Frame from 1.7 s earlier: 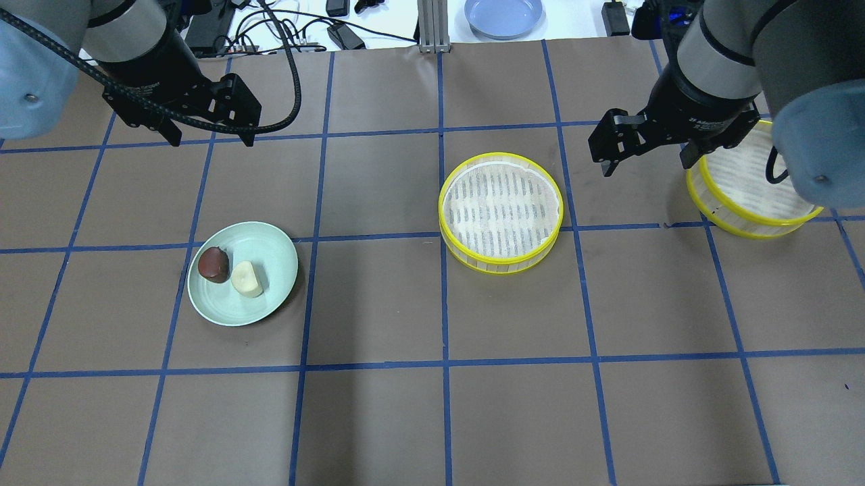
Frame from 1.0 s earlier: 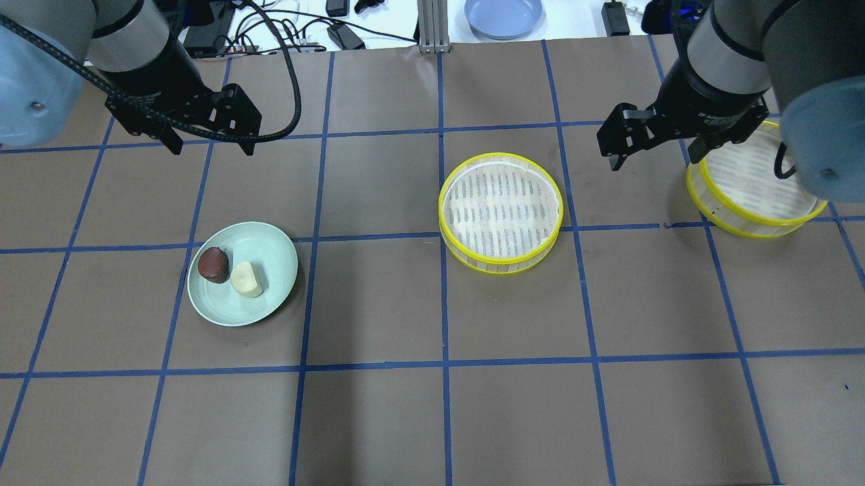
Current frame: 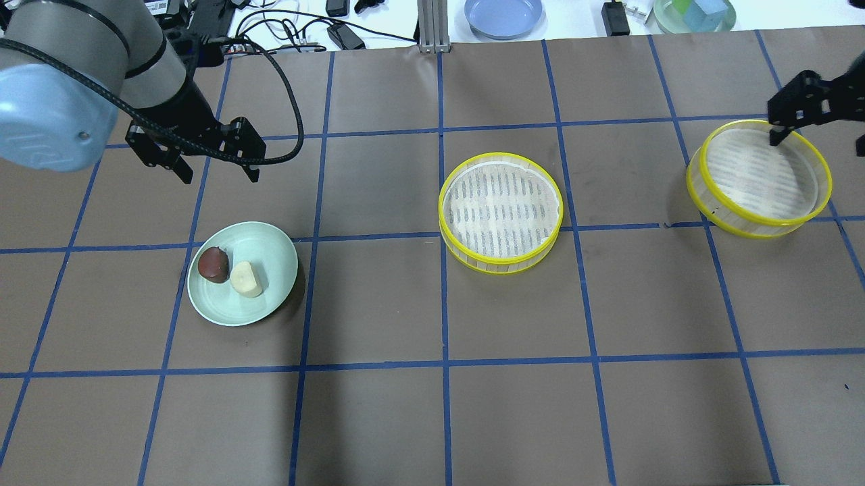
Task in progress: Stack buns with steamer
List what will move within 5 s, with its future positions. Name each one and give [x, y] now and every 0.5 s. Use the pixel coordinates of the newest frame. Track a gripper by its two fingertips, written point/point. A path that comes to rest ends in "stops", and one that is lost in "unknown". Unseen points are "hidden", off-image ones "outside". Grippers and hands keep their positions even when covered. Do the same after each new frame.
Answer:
white bun: [246, 279] [246, 279] [246, 279] [246, 279] [246, 279] [246, 279] [257, 264] [312, 202] [392, 168] [450, 187] [461, 204]
yellow-rimmed steamer basket: [758, 180] [758, 180] [758, 180] [758, 180] [758, 180] [757, 178] [765, 179] [776, 166] [772, 161] stops
robot's left gripper: [197, 197]/[255, 194] [208, 235]/[262, 228] [223, 259]/[273, 247] [231, 273]/[279, 260] [221, 283]/[271, 270] [231, 287]/[264, 278] [249, 266]/[253, 265] [305, 204]/[309, 202] [387, 170]/[390, 168] [446, 189]/[449, 186] [457, 205]/[467, 197]
robot's right gripper: [818, 143]/outside [852, 147]/outside [822, 153]/outside [803, 168]/[844, 171] [797, 179]/[834, 178] [812, 178]/[817, 177] [820, 169]/[825, 169] [834, 160]/[839, 160] stops

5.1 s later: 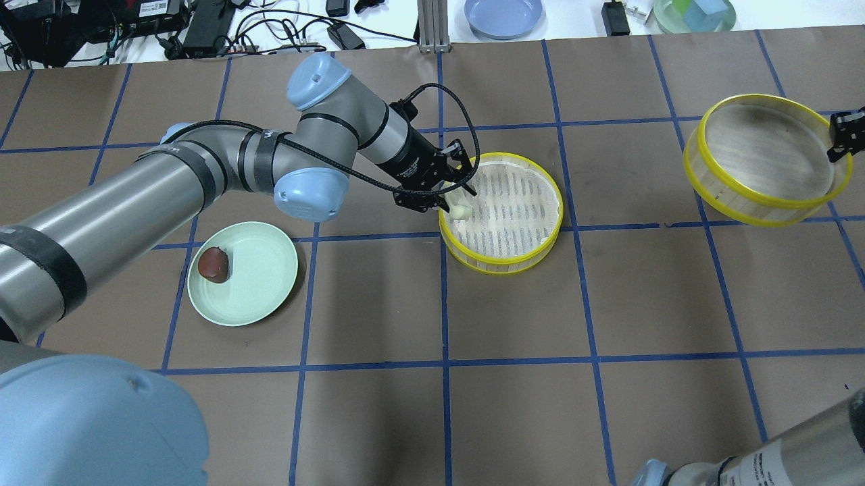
white bun: [458, 205] [493, 206] [529, 206] hidden hidden hidden hidden hidden hidden hidden hidden
brown bun: [214, 265] [214, 265] [214, 265] [214, 265] [214, 265] [214, 265] [214, 265] [214, 265] [215, 265] [228, 242] [293, 215]
yellow-rimmed steamer basket: [768, 159] [745, 149] [722, 139] [637, 148] [541, 164] [512, 179] [501, 187] [501, 188] [501, 191] stops
robot's left gripper: [454, 208]/[472, 194] [444, 213]/[482, 180] [445, 207]/[483, 172] [368, 181]/[413, 158] [239, 190]/[290, 181] [186, 233]/[237, 229] [184, 263]/[233, 259] [190, 270]/[237, 265] [208, 269]/[225, 267] [236, 231]/[243, 228] [313, 183]/[317, 180]
robot's right gripper: [829, 156]/[835, 156] [796, 140]/[802, 140] [788, 141]/[793, 142] [715, 145]/[720, 146] [607, 170]/[612, 171] [572, 190]/[578, 191] [561, 197]/[566, 198] [565, 197]/[570, 198] [564, 201]/[569, 202] [564, 204]/[569, 205] [556, 199]/[579, 204]

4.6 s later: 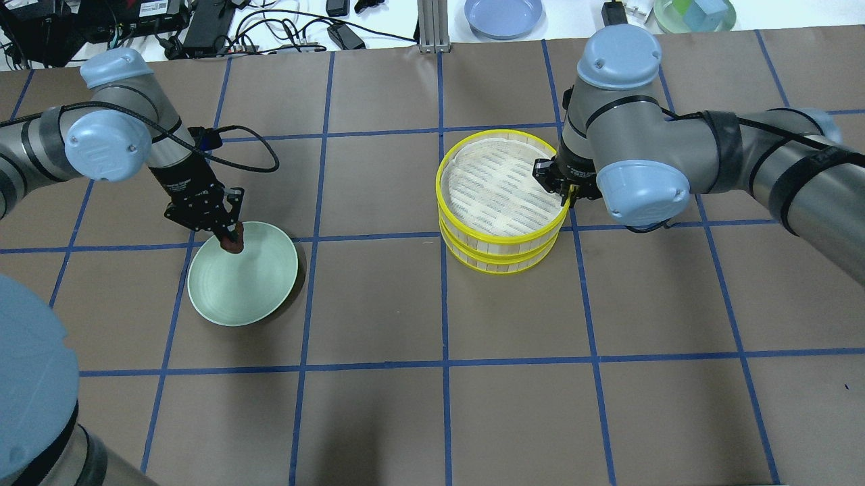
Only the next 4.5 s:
brown bun: [231, 238] [307, 210] [384, 183] [445, 164] [454, 173] [458, 189] stops
robot's left gripper: [246, 221]/[253, 218] [328, 176]/[332, 173] [412, 162]/[416, 158] [461, 174]/[465, 170] [458, 185]/[486, 152] [454, 183]/[488, 140] [413, 161]/[454, 123] [300, 140]/[353, 119] [204, 146]/[266, 138] [176, 157]/[243, 152]
robot's right gripper: [564, 204]/[570, 205] [554, 194]/[584, 200] [599, 140]/[658, 151] [647, 106]/[725, 121] [642, 117]/[725, 130] [625, 114]/[707, 122] [619, 114]/[697, 120] [616, 113]/[692, 119] [614, 119]/[690, 125] [615, 121]/[690, 126]

